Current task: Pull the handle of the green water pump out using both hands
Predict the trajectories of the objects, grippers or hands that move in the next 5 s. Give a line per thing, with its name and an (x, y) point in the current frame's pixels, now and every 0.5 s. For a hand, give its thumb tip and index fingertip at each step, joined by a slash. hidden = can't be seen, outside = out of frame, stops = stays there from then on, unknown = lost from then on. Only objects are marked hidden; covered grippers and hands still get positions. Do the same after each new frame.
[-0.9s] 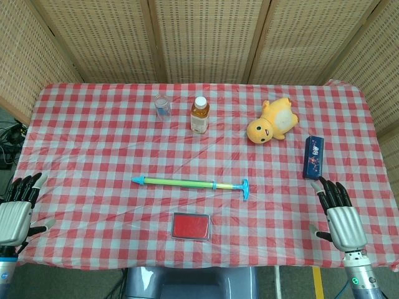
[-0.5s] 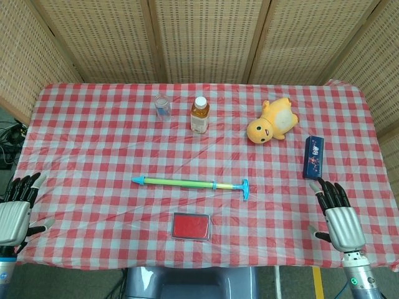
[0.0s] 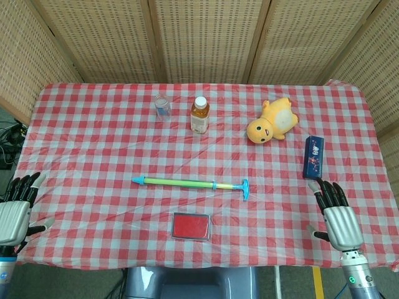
green water pump: (191, 184) (191, 184) (191, 184) (191, 184) (191, 184) (190, 184) (193, 184) (194, 179) (197, 167) (199, 159) (201, 157)
left hand: (54, 220)/(45, 174) (53, 217)/(43, 173) (52, 217)/(42, 172) (53, 216)/(44, 171) (52, 215)/(42, 171) (52, 214)/(41, 170) (54, 214)/(44, 171) (65, 199)/(60, 156) (92, 182)/(94, 152) (124, 167)/(128, 146) (140, 164)/(145, 145)
right hand: (308, 226)/(309, 183) (284, 202)/(282, 163) (254, 195)/(251, 175) (241, 197)/(238, 181) (238, 197)/(236, 181) (237, 195)/(235, 181) (241, 193)/(239, 179) (244, 182)/(242, 169) (248, 171)/(247, 158) (250, 165)/(250, 153) (253, 164)/(253, 151)

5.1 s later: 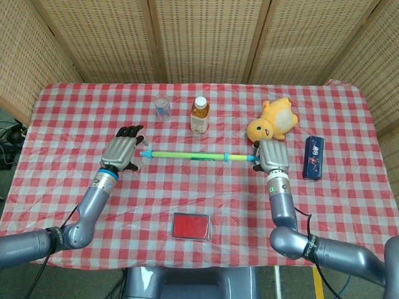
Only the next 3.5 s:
green water pump: (202, 156) (203, 156) (203, 158) (204, 159) (202, 160) (200, 161) (203, 164) (208, 179)
left hand: (143, 164)/(147, 145) (148, 161)/(153, 146) (152, 162)/(154, 150) (151, 165)/(154, 153) (137, 169)/(138, 157) (115, 174)/(116, 161) (110, 178)/(110, 159) (107, 186)/(107, 145)
right hand: (254, 164)/(254, 151) (255, 164)/(255, 151) (256, 165)/(256, 153) (259, 166)/(259, 154) (272, 162)/(272, 150) (287, 161)/(288, 148) (295, 162)/(297, 144) (302, 174)/(307, 136)

